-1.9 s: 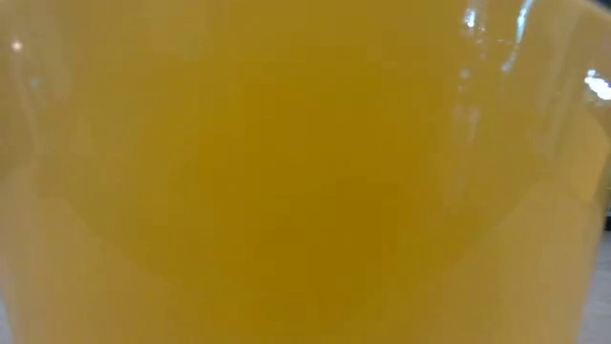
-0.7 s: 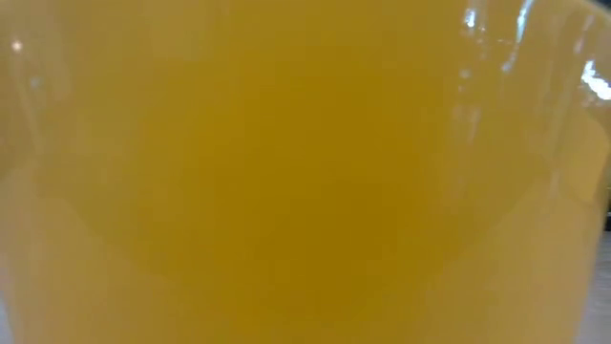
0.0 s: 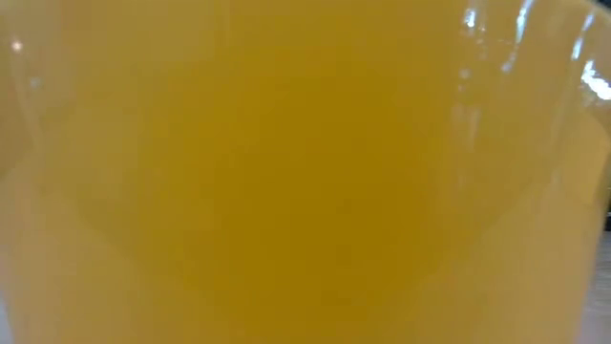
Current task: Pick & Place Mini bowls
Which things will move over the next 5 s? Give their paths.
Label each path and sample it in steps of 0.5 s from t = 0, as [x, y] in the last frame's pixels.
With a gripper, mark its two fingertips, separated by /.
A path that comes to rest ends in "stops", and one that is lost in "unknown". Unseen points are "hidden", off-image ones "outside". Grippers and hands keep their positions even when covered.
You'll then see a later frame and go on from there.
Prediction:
yellow mini bowl: [302, 172] [302, 172] [309, 172] [325, 172] [325, 172] [325, 172] [283, 155] [264, 87] [291, 51] [257, 74] [240, 104]
left gripper: outside outside outside outside outside outside outside outside [266, 46]/[272, 42] [243, 66]/[247, 62] [225, 95]/[229, 92]

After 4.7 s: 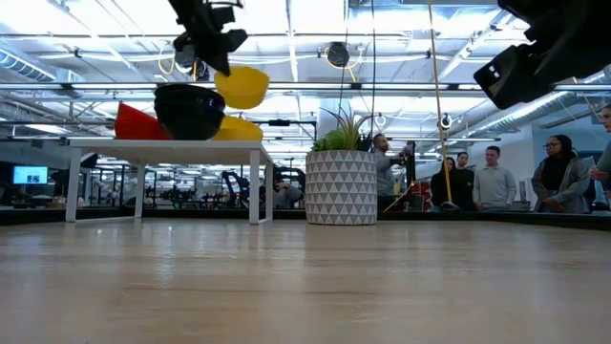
yellow mini bowl: [242, 87] [239, 115] [237, 132] stops
yellow mini bowl: hidden hidden hidden hidden hidden hidden hidden hidden hidden [574, 200] [442, 176]
left gripper: [228, 76]/[232, 74] [223, 107]/[227, 105] [219, 125]/[226, 123] [216, 119]/[226, 117] [239, 79]/[250, 83] [258, 48]/[268, 45] [261, 29]/[270, 23] [259, 18]/[268, 11] [258, 13]/[266, 7] [258, 13]/[266, 6] [255, 8]/[263, 3]
right gripper: outside outside outside outside outside outside outside outside outside [549, 205]/[555, 205] [416, 180]/[422, 180]

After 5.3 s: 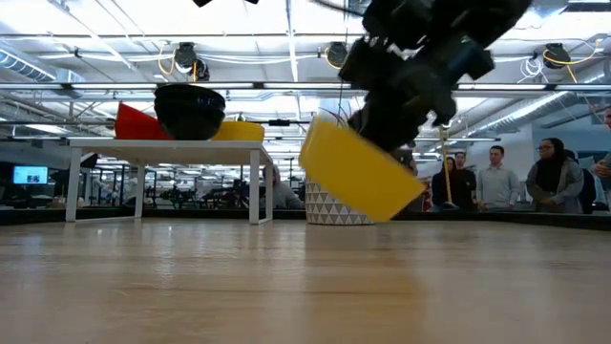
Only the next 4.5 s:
yellow mini bowl: [358, 169] [289, 194] [292, 204] [294, 212] [294, 212] [291, 212] [289, 211] [282, 158] [271, 69] [248, 78]
left gripper: [252, 4]/[259, 1] outside outside outside [271, 85]/[282, 76] [275, 143]/[283, 135] [280, 201]/[285, 195] [281, 167]/[285, 161] [281, 71]/[284, 66] [261, 81]/[264, 76]
right gripper: [349, 175]/[355, 176] [290, 194]/[295, 195] [303, 172]/[304, 169] [335, 145]/[339, 140] [420, 107]/[452, 104] [435, 107]/[470, 108] [450, 108]/[487, 111] [457, 90]/[494, 103] [459, 61]/[494, 86] [464, 46]/[495, 75]

